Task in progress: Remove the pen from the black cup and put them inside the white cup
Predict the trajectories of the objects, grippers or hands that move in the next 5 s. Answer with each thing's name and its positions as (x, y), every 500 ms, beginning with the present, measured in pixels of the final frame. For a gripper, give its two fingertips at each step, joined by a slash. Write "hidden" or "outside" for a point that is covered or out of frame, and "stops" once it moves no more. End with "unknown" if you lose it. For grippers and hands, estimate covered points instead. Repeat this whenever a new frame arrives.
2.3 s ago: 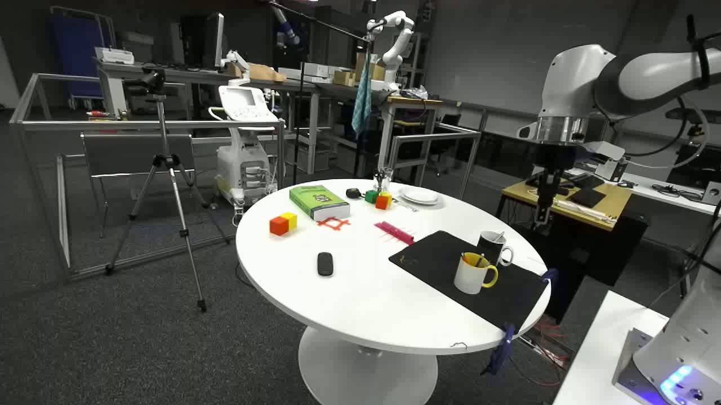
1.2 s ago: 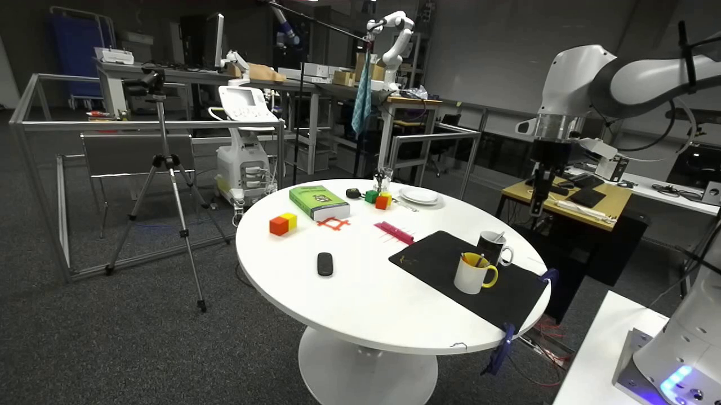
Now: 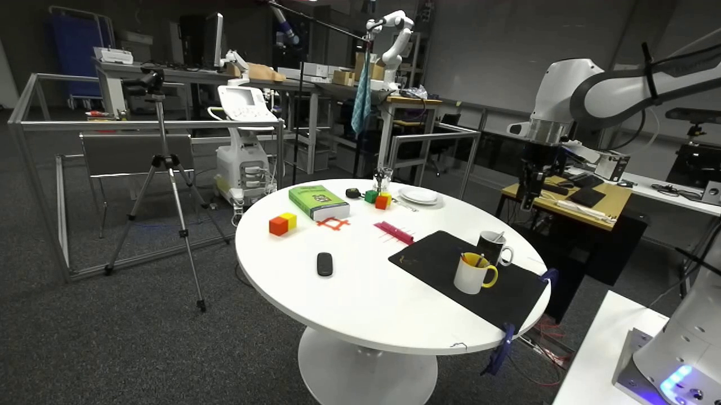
gripper: (518, 199)/(524, 210) (502, 202)/(515, 218) (489, 201)/(506, 215) (495, 203)/(510, 216) (496, 204)/(509, 218) (497, 206)/(510, 219) (499, 205)/(510, 219) (502, 210)/(511, 226) (500, 214)/(508, 230) (497, 221)/(502, 232) (490, 222)/(496, 234)

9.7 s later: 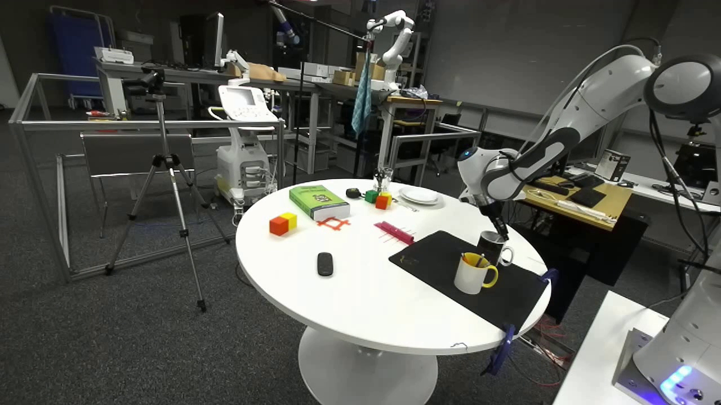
black pen: (492, 244) (492, 244) (493, 244) (493, 244) (493, 243) (491, 232) (492, 226) (497, 219) (497, 211) (485, 207) (476, 215)
gripper: (501, 232)/(506, 239) (502, 233)/(507, 239) (503, 233)/(507, 238) (506, 235)/(507, 236) (504, 231)/(505, 233) (499, 221)/(500, 222) (501, 215)/(502, 217) (509, 208)/(509, 210) (513, 197)/(513, 199) (500, 196)/(500, 197) (490, 203)/(490, 204)

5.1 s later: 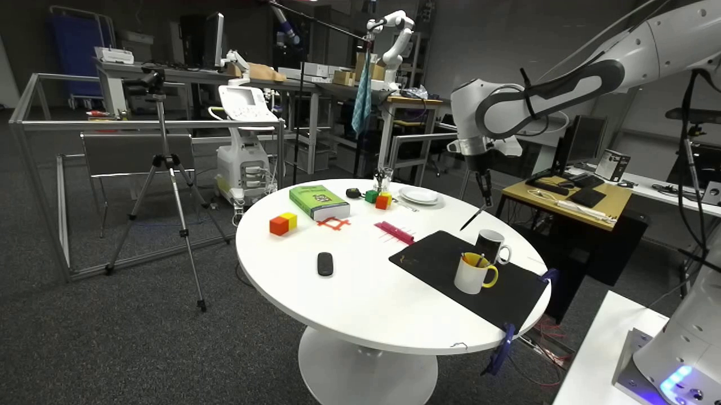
black pen: (474, 216) (476, 225) (486, 231) (487, 235) (482, 240) (478, 245) (477, 249) (477, 252) (475, 255) (474, 259) (473, 261)
gripper: (489, 204)/(489, 206) (490, 213)/(491, 214) (501, 217)/(501, 218) (501, 221)/(501, 222) (495, 226)/(495, 227) (489, 230)/(489, 232) (488, 234)/(488, 235) (489, 236)/(488, 236) (487, 241)/(487, 242) stops

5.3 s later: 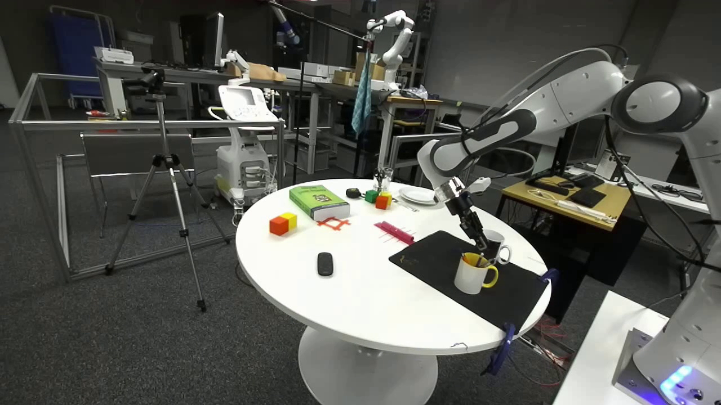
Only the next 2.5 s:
gripper: (486, 245)/(484, 249) (483, 237)/(479, 246) (477, 228)/(472, 237) (473, 215)/(467, 223) (468, 195)/(461, 202) (469, 183)/(462, 190)

